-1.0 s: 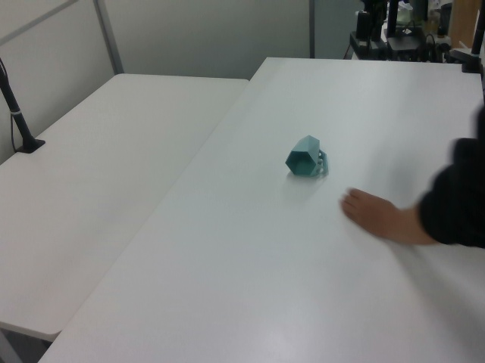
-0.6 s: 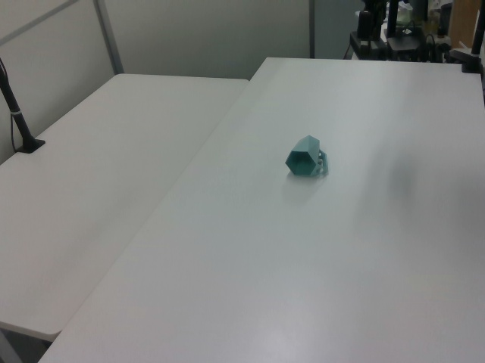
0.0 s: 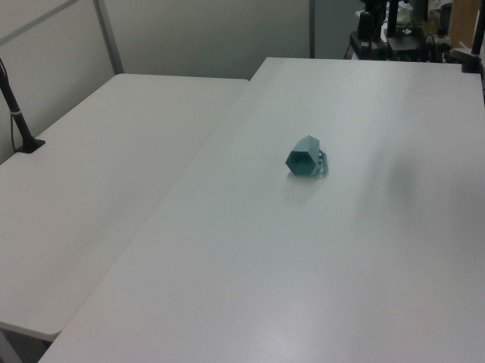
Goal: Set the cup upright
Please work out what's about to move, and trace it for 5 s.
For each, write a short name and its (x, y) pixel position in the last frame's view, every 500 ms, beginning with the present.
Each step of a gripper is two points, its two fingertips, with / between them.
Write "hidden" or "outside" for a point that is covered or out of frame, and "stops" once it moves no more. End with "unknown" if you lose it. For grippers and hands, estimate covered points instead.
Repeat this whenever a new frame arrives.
teal faceted cup: (307, 157) (307, 157) (307, 157) (307, 157) (307, 157) (307, 157) (307, 157) (307, 156) (308, 144) (325, 125) (353, 126)
robot gripper: (365, 41)/(377, 30) (344, 91)/(353, 71) (312, 125)/(319, 104) (304, 151)/(310, 127) (302, 165)/(306, 139) (302, 163)/(305, 140) (302, 158)/(304, 145) (302, 154)/(304, 148) (302, 142)/(304, 137) (321, 119)/(324, 113) (354, 115)/(358, 110)

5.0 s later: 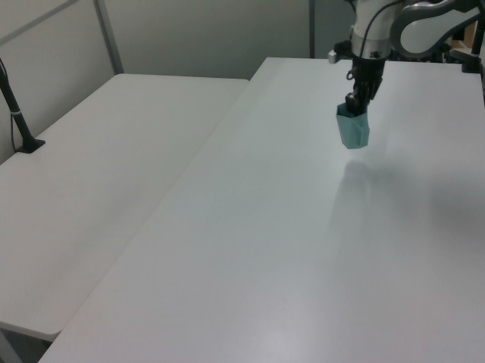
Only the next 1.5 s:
teal faceted cup: (353, 126) (359, 139) (357, 145) (359, 147)
robot gripper: (354, 115)/(358, 110) (360, 127)/(364, 122) (357, 133)/(363, 128) (356, 115)/(372, 103)

